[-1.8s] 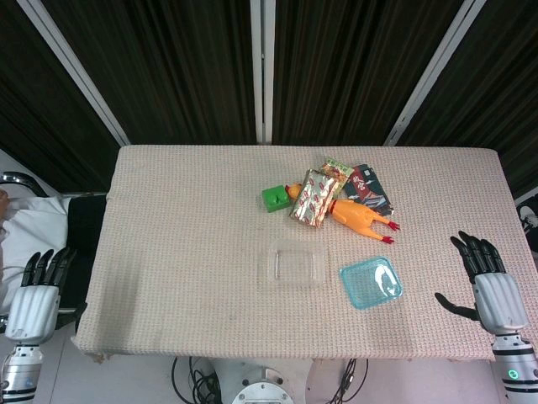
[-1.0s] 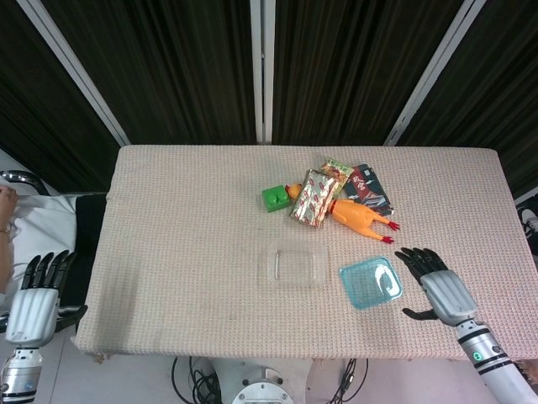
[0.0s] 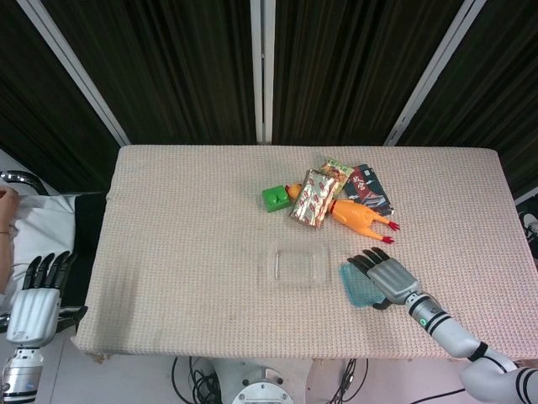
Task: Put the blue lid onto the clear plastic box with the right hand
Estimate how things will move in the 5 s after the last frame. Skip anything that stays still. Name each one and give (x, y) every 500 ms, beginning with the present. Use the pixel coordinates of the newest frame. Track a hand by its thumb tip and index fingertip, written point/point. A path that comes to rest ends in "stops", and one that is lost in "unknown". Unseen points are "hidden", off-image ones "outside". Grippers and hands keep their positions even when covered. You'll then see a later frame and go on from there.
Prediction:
blue plastic lid: (371, 281) (370, 280) (370, 278) (369, 271) (352, 262) (316, 262) (300, 262) stops
right robot hand: (373, 306)/(347, 259) (373, 305)/(347, 258) (372, 302)/(350, 255) (369, 295)/(352, 245) (348, 288)/(336, 233) (312, 287)/(302, 232) (294, 286)/(286, 233) stops

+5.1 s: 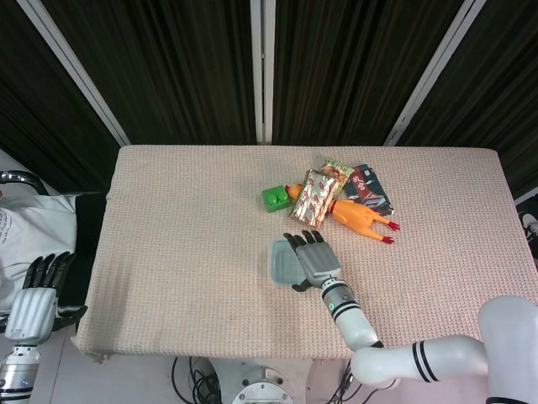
right robot hand: (292, 286)/(283, 234) (296, 286)/(288, 234) (291, 287)/(283, 235) (297, 291)/(285, 239) (305, 298)/(290, 244) (316, 306)/(300, 252) (317, 306)/(302, 253) (305, 315)/(283, 262) (292, 322)/(267, 271) (291, 323)/(265, 272) (292, 302)/(273, 249)

